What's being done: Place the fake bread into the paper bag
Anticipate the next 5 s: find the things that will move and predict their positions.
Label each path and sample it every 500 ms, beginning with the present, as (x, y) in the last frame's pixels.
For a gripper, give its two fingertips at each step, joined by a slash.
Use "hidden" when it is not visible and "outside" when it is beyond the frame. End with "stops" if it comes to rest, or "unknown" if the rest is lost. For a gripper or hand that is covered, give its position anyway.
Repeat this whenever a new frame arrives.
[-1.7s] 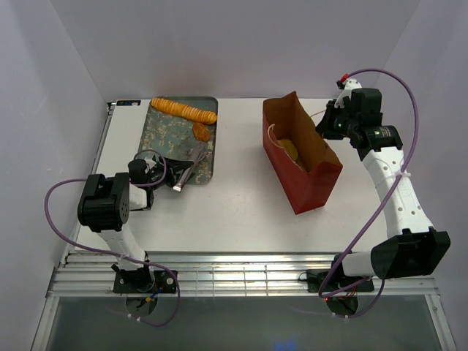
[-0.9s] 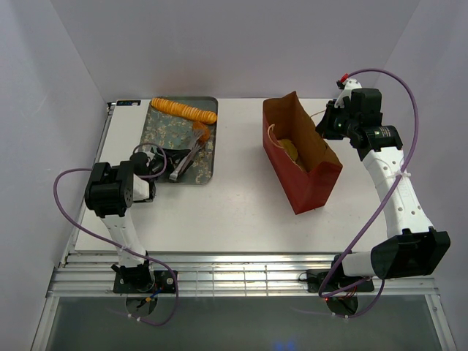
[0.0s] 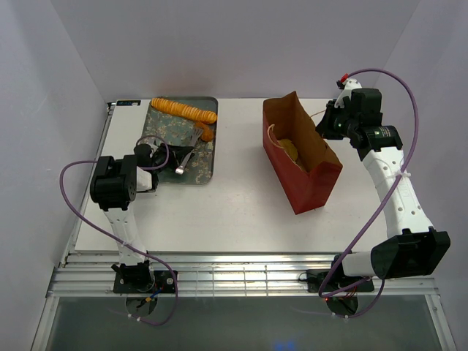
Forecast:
metal tongs: (189, 151) (187, 145) (218, 137) (249, 142) (260, 147) (235, 128) (190, 120) (192, 147) (190, 144) (192, 143) (196, 140)
small round orange bread: (204, 132) (202, 124) (245, 107) (286, 109) hidden (304, 167) stops
robot's left gripper: (194, 153)/(193, 148) (193, 151)/(192, 148) (214, 133)/(213, 131) (254, 146)/(255, 144) (263, 155)/(265, 150) (242, 136)/(244, 131) (192, 124)/(192, 118) (197, 151)/(195, 143) (195, 147)/(192, 139) (196, 148)/(194, 139) (202, 147)/(199, 137)

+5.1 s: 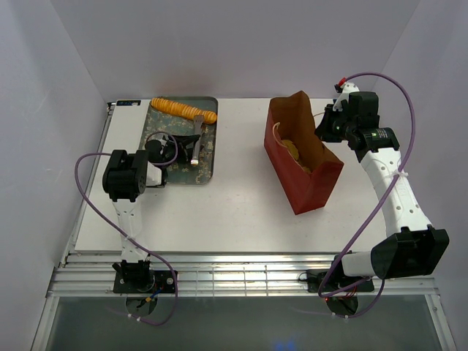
metal tongs: (197, 140) (199, 136) (200, 133) (202, 131) (201, 138) (200, 128) (227, 129) (264, 154) (277, 171) stops
long ridged orange bread: (184, 111) (184, 111) (184, 111) (184, 110) (185, 115) (188, 92) (232, 68) (285, 93) (299, 118) (294, 117) (301, 123)
robot's left gripper: (203, 145)/(200, 136) (205, 142)/(202, 131) (206, 140)/(202, 129) (206, 135)/(204, 129) (205, 141)/(204, 138) (203, 134)/(203, 131) (224, 126)/(224, 124) (265, 161)/(265, 160) (278, 176)/(279, 175) (278, 177)/(279, 176) (279, 180)/(281, 179)

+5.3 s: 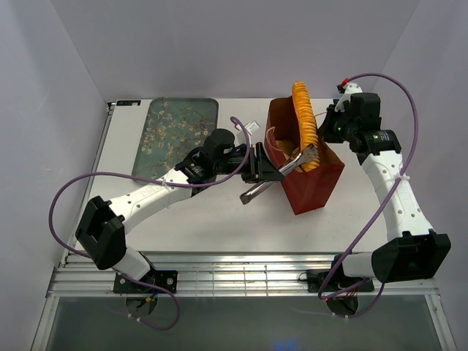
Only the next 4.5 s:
metal tongs: (280, 174) (278, 173) (275, 163) (263, 150) (230, 137) (223, 163) (229, 178) (234, 186) (240, 185) (241, 185)
long ridged orange bread: (306, 126) (305, 126) (298, 133) (292, 138) stops
robot's left gripper: (278, 180)/(284, 178) (275, 178)/(283, 176) (275, 167)/(283, 165) (263, 151)/(270, 151) (226, 138)/(235, 138) (219, 170)/(228, 170) (227, 181)/(235, 181) (231, 185)/(242, 185) (226, 182)/(247, 181) (220, 157)/(242, 155)
robot's right gripper: (318, 131)/(319, 131) (318, 131)/(319, 131) (318, 131)/(319, 131) (317, 131)/(320, 131) (308, 132)/(333, 133) (321, 126)/(347, 127) (306, 155)/(326, 154) (303, 164)/(321, 161) (301, 169)/(319, 166) (300, 178)/(318, 175)

